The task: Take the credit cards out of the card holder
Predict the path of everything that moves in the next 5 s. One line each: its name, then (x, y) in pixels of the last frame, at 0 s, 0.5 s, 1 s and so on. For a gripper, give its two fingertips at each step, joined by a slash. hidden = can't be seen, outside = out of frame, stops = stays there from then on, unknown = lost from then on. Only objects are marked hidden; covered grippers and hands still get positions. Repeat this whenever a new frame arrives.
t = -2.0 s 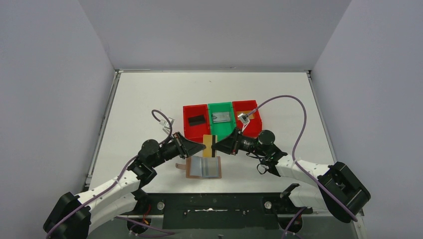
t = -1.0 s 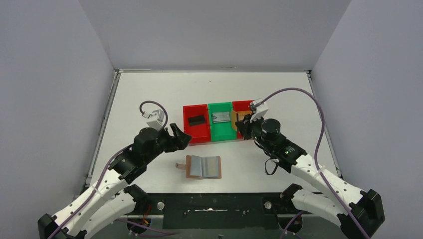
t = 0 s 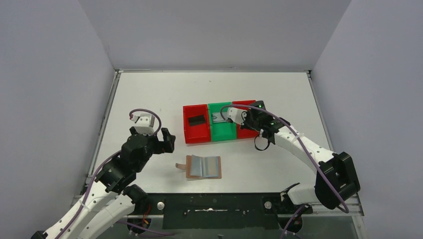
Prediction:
left gripper: (164, 128)/(175, 137) (163, 126)/(174, 135) (163, 125)/(173, 135) (163, 125)/(172, 135) (163, 125)/(172, 135) (163, 125)/(172, 135) (160, 126)/(170, 134) (155, 126)/(166, 133) (150, 126)/(163, 132) (149, 126)/(162, 131) (146, 127)/(159, 131)
right gripper: (243, 117)/(243, 119) (241, 116)/(242, 119) (241, 115)/(241, 118) (240, 114)/(241, 118) (239, 114)/(240, 118) (238, 114)/(239, 119) (227, 114)/(228, 121) (210, 115)/(211, 123) (193, 115)/(195, 124) (189, 119)/(192, 128) (188, 121)/(193, 129)

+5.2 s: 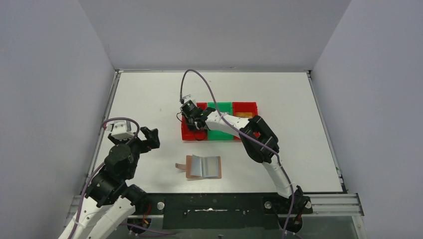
left gripper: (143, 127)/(157, 130) (143, 127)/(158, 130) (143, 127)/(158, 130) (143, 127)/(158, 130) (147, 127)/(160, 131) (159, 126)/(169, 134) (166, 126)/(175, 137) (163, 125)/(173, 135) stops
right gripper: (188, 121)/(194, 129) (189, 119)/(195, 126) (190, 117)/(197, 123) (190, 115)/(198, 120) (195, 113)/(201, 123) (210, 122)/(209, 141) (212, 126)/(209, 145) (200, 111)/(200, 127) (196, 116)/(200, 129) (196, 120)/(200, 132) (197, 121)/(200, 134)

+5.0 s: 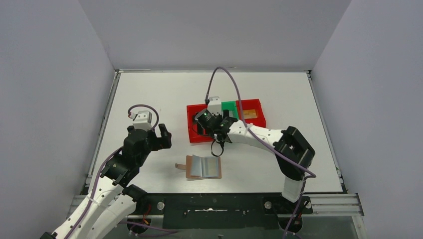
brown card holder: (203, 167) (202, 167) (200, 169) (196, 171) (193, 172) (192, 172) (192, 173) (192, 173) (192, 173) (194, 173) (198, 173)
left gripper: (161, 124)/(171, 134) (169, 127)/(181, 141) (174, 133)/(187, 151) (174, 139)/(187, 158) (171, 139)/(186, 158) (167, 137)/(183, 155) (164, 136)/(181, 153) (165, 144)/(181, 162) (167, 150)/(181, 166) (169, 153)/(181, 166) (177, 163)/(183, 168)
right gripper: (197, 121)/(200, 134) (203, 148)/(205, 158) (205, 162)/(207, 170) (202, 163)/(206, 170) (199, 164)/(204, 170) (197, 165)/(202, 171) (196, 166)/(201, 172) (199, 164)/(204, 170) stops

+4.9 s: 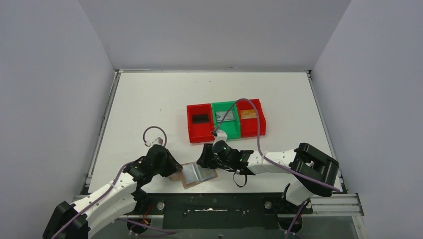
left gripper: (176, 163)/(182, 168) (178, 162)/(183, 167) (178, 162)/(183, 167) (177, 162)/(183, 167) (177, 162)/(182, 167) (173, 151)/(183, 161) (169, 140)/(184, 155) (166, 134)/(184, 151) (165, 135)/(184, 151) (178, 142)/(195, 160) (187, 149)/(201, 168)
right gripper: (197, 162)/(203, 168) (201, 162)/(205, 168) (199, 163)/(204, 169) (196, 163)/(202, 169) (193, 163)/(199, 169) (192, 164)/(198, 170) (191, 166)/(197, 172) (191, 165)/(197, 172) (196, 160)/(202, 168) (205, 160)/(210, 167) (207, 162)/(212, 169)

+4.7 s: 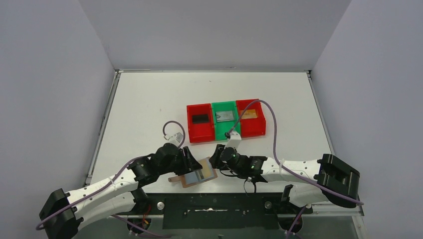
left gripper: (188, 147)/(202, 167) (186, 151)/(200, 168) (184, 153)/(198, 170) (184, 156)/(198, 170) (186, 164)/(196, 170) (191, 167)/(196, 171) stops
right gripper: (210, 160)/(213, 168) (205, 163)/(210, 170) (202, 165)/(207, 172) (202, 165)/(206, 171) stops

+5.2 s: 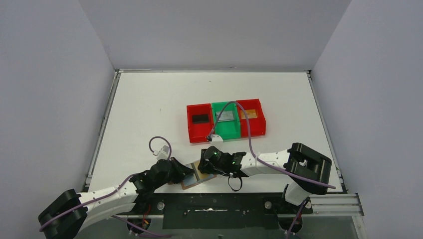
gold card with black stripe: (200, 170) (199, 170) (199, 171) (197, 171) (196, 172) (194, 173) (194, 173) (194, 173) (194, 171) (184, 169) (182, 158)
left gripper: (192, 170)/(194, 172) (191, 170)/(193, 172) (190, 170)/(192, 172) (189, 170)/(191, 172) (187, 171)/(189, 173) (185, 172)/(187, 174) (184, 172)/(186, 174) (185, 172)/(187, 174) (184, 170)/(186, 172) (179, 167)/(181, 169) (178, 157)/(179, 159)
right gripper: (198, 167)/(202, 173) (198, 167)/(202, 173) (198, 167)/(202, 173) (196, 166)/(200, 172) (189, 166)/(193, 173) (183, 166)/(187, 174) (183, 166)/(187, 174) (184, 166)/(188, 173) (184, 164)/(188, 172) (188, 161)/(194, 169) (202, 147)/(203, 160)

